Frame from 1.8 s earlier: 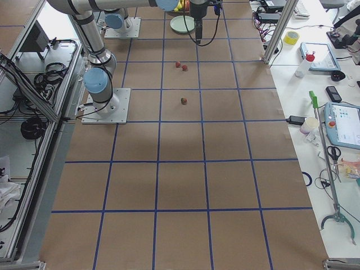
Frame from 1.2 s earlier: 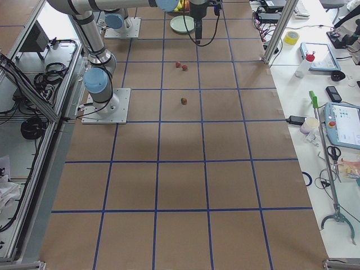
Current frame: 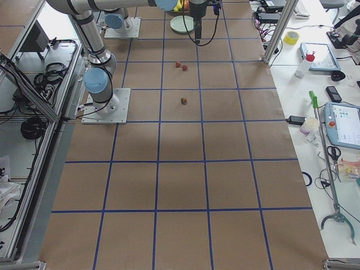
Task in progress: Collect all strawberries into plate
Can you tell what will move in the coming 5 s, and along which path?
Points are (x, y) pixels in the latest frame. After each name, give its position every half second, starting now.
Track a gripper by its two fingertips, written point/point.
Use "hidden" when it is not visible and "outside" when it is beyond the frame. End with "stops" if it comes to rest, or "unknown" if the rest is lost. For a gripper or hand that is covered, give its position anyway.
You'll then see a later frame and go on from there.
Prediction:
red strawberry: (178, 65) (178, 65) (178, 65) (178, 65) (178, 65) (178, 65) (178, 65) (178, 64) (178, 57) (178, 50) (179, 46)
robot's right gripper: (197, 31)/(198, 43) (196, 31)/(197, 43) (197, 30)/(196, 42) (193, 32)/(190, 42) (186, 46)/(181, 54) (180, 58)/(175, 65) (179, 61)/(173, 68) (179, 62)/(175, 67) (179, 61)/(177, 65) (181, 46)/(181, 49) (178, 45)/(179, 48)

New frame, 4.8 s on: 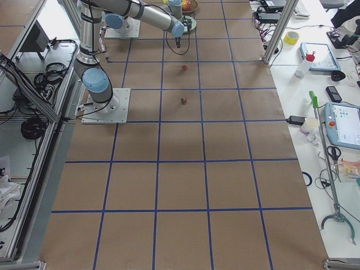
red strawberry: (184, 67) (184, 67) (184, 67) (184, 67) (184, 67) hidden hidden (184, 64) (184, 55) (181, 54) (179, 53)
robot's right gripper: (178, 44)/(178, 47) (180, 45)/(180, 49) (180, 42)/(181, 50) (185, 52)/(187, 61) (185, 61)/(185, 70) (183, 65)/(183, 74) (184, 66)/(185, 73) (185, 67)/(185, 71) (184, 55)/(184, 58) (180, 52)/(179, 55) (181, 49)/(180, 56)

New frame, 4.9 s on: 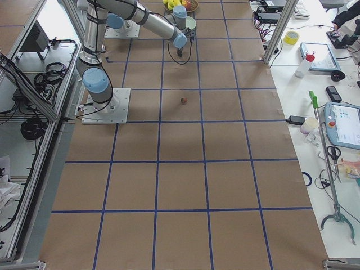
dark red strawberry: (184, 101) (184, 101) (184, 101) (184, 101) (184, 101) (186, 99) (188, 96) (189, 83) (189, 57) (188, 55) (187, 54)
robot's right gripper: (180, 51)/(180, 56) (192, 48)/(189, 58) (191, 74)/(188, 83) (184, 89)/(183, 100) (184, 94)/(185, 105) (183, 97)/(184, 106) (184, 100)/(185, 104) (191, 79)/(191, 83) (188, 56)/(188, 59) (186, 54)/(185, 57) (187, 52)/(186, 56)

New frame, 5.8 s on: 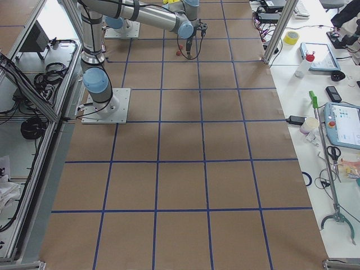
red strawberry: (181, 47) (181, 47) (181, 47) (181, 47) (181, 47) (181, 47) (184, 41) (189, 34) (191, 28) (187, 25) (184, 22)
robot's left gripper: outside/(183, 0) (184, 3)/(186, 11) (184, 23)/(189, 29) (183, 34)/(188, 41) (180, 40)/(185, 47) (179, 43)/(183, 49) (179, 46)/(181, 49) (185, 40)/(187, 43) (191, 25)/(193, 27) (186, 20)/(187, 23) (183, 20)/(183, 22)
robot's right gripper: (190, 44)/(188, 54) (197, 48)/(198, 59) (197, 27)/(199, 38) (198, 28)/(201, 39) (200, 29)/(204, 40) stops

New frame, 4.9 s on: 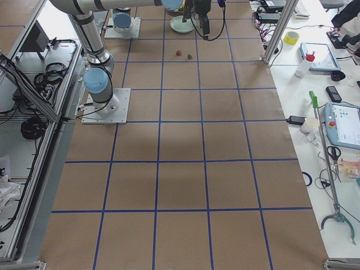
red strawberry: (179, 53) (179, 53) (179, 53) (179, 53) (179, 53) (179, 53) (179, 53) (182, 38) (186, 23) (186, 15) (184, 16)
robot's left gripper: (183, 20)/(184, 22) (182, 18)/(184, 23) (188, 15)/(190, 22) (187, 28)/(190, 35) (181, 43)/(185, 49) (177, 49)/(181, 55) (178, 53)/(179, 55) (186, 39)/(188, 41) (189, 18)/(189, 21) (184, 14)/(185, 17) (183, 14)/(183, 16)

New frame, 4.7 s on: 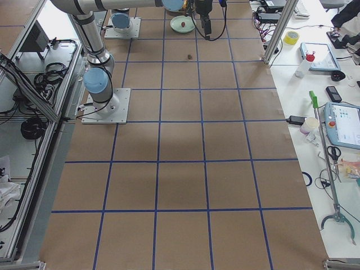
red strawberry: (186, 15) (184, 16) (183, 18) (182, 19) stops
dark red strawberry: (190, 56) (190, 56) (190, 56) (190, 56) (190, 56) (190, 56) (190, 56) (190, 54) (191, 53) (193, 42) (196, 25)
robot's left gripper: (184, 14)/(185, 16) (182, 15)/(183, 17) (182, 16)/(183, 19) (187, 10)/(189, 17) (191, 23)/(194, 30) (187, 39)/(192, 44) (183, 47)/(190, 53) (184, 51)/(192, 55) (187, 55)/(190, 57) (195, 44)/(197, 46) (194, 23)/(195, 25)

